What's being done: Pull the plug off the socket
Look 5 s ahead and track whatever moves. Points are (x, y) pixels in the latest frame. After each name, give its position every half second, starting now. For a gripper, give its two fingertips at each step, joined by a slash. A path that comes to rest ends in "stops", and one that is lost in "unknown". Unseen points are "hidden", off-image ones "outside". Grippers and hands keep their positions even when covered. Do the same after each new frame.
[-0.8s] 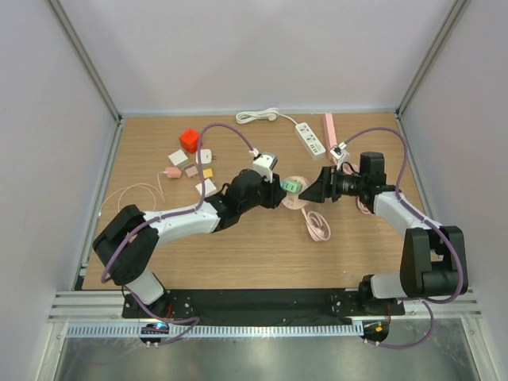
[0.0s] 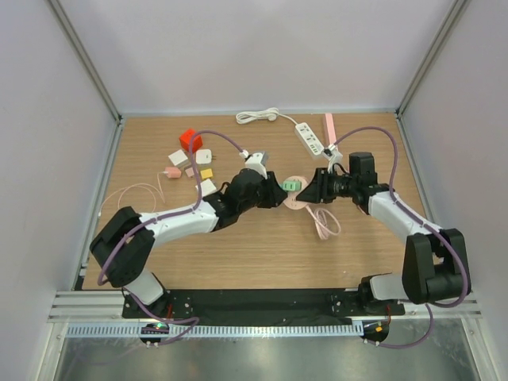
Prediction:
round pink socket: (297, 193) (315, 183) (312, 186) (309, 188) (309, 188) (307, 189) (306, 190) (306, 190) (306, 187) stops
teal plug: hidden (270, 183) (205, 172) (186, 175) (184, 186) (183, 188) hidden (183, 188) stops
light green plug: (291, 186) (309, 175) (306, 180) (304, 181) (303, 182) (303, 183) (302, 185) stops
robot's left gripper: (279, 193)/(286, 193) (269, 188)/(276, 190) (205, 177)/(211, 175) (186, 185)/(190, 180) (182, 190)/(190, 178) (177, 184)/(191, 169) (227, 190)/(240, 179) (269, 194)/(279, 175) (291, 196)/(298, 175) (298, 189)/(300, 178) (302, 182)/(303, 174)
robot's right gripper: (299, 197)/(303, 196) (313, 187)/(320, 188) (311, 192)/(317, 191) (310, 193)/(315, 192) (309, 193)/(315, 192) (309, 194)/(314, 192) (307, 195)/(312, 194) (308, 196)/(312, 194) (307, 193)/(312, 190) (306, 194)/(313, 191) (308, 190)/(314, 187)

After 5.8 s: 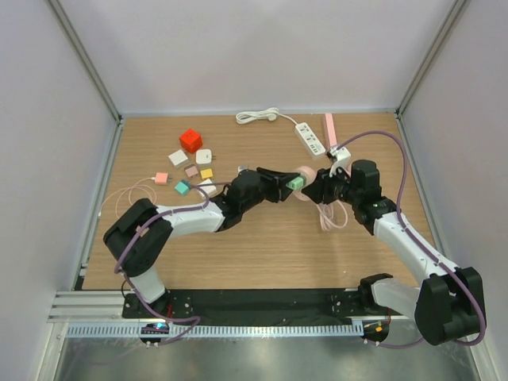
round pink socket: (304, 183) (323, 179) (320, 183) (317, 184) (318, 184) (320, 183) (318, 181) (316, 179) stops
light green plug: (295, 183) (274, 179) (223, 186) (187, 182) (179, 176) stops
robot's left gripper: (296, 181)/(296, 173) (289, 179)/(290, 172) (220, 178)/(223, 172) (178, 183)/(182, 177) (175, 177)/(181, 168) (162, 170)/(175, 150) (162, 172)/(178, 157) (163, 180)/(182, 171) (162, 182)/(182, 174) (157, 183)/(178, 173) (148, 182)/(175, 176)
robot's right gripper: (306, 189)/(313, 186) (325, 182)/(334, 181) (318, 190)/(325, 188) (317, 191)/(324, 188) (317, 191)/(324, 188) (319, 189)/(326, 187) (318, 185)/(324, 184) (312, 183)/(317, 183) (318, 180)/(334, 180) (343, 161)/(369, 154) (376, 166)/(409, 170)

